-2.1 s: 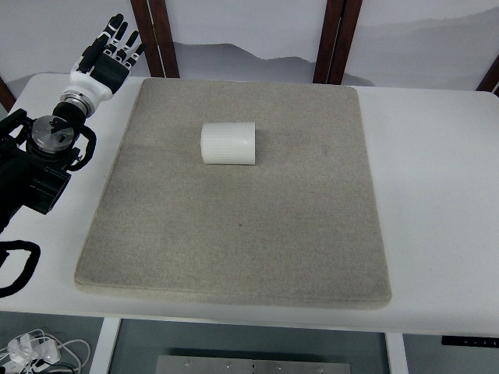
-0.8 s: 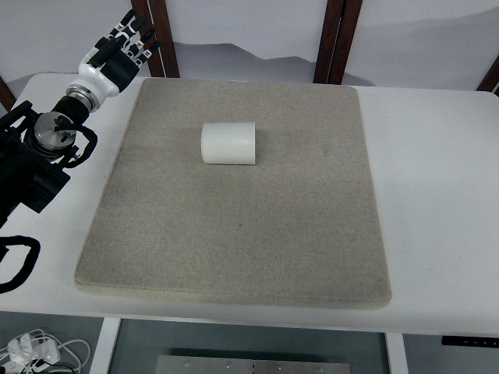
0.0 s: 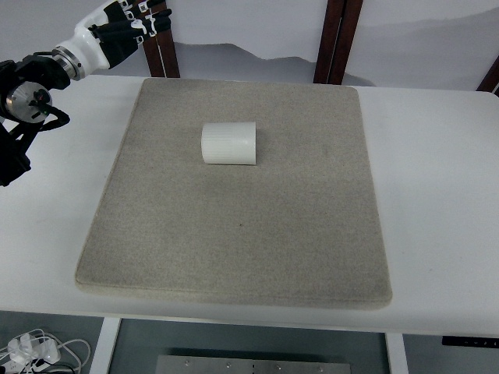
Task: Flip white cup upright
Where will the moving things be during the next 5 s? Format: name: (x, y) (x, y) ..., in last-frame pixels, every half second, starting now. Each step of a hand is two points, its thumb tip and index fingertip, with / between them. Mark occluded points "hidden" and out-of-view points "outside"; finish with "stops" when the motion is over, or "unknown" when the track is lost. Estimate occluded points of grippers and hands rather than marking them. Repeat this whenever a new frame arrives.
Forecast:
white mug: (228, 143) (228, 143) (228, 143) (228, 143) (228, 143) (228, 143) (228, 143) (227, 144) (228, 140) (241, 129) (261, 110)
black and white robot hand: (168, 23)/(164, 0) (202, 72)/(210, 13) (198, 118)/(223, 59) (208, 132)/(236, 78) (219, 146)/(249, 96) (228, 159)/(261, 113) (232, 167)/(266, 122) (234, 169)/(268, 125) (235, 162)/(264, 127) (246, 145)/(266, 118) (262, 119)/(273, 94)

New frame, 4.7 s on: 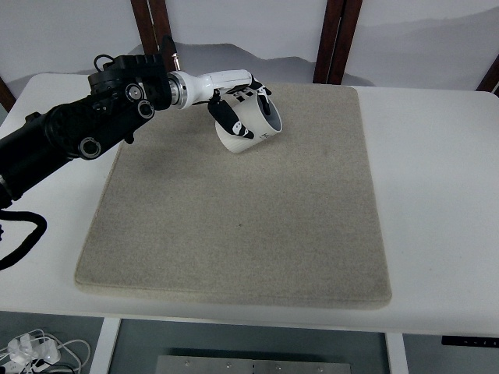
white mug: (248, 123) (269, 102) (252, 82) (238, 70) (238, 89) (236, 106) (233, 119) (224, 130) (216, 134) stops
black and white robot hand: (252, 137)/(268, 113) (267, 107)/(275, 82) (247, 88)/(250, 61) (232, 77)/(231, 48) (234, 97)/(234, 67) (234, 111)/(234, 75) (231, 116)/(229, 67) (230, 115)/(225, 56) (214, 74)/(203, 10) (174, 15)/(150, 0) (115, 0)/(101, 0)

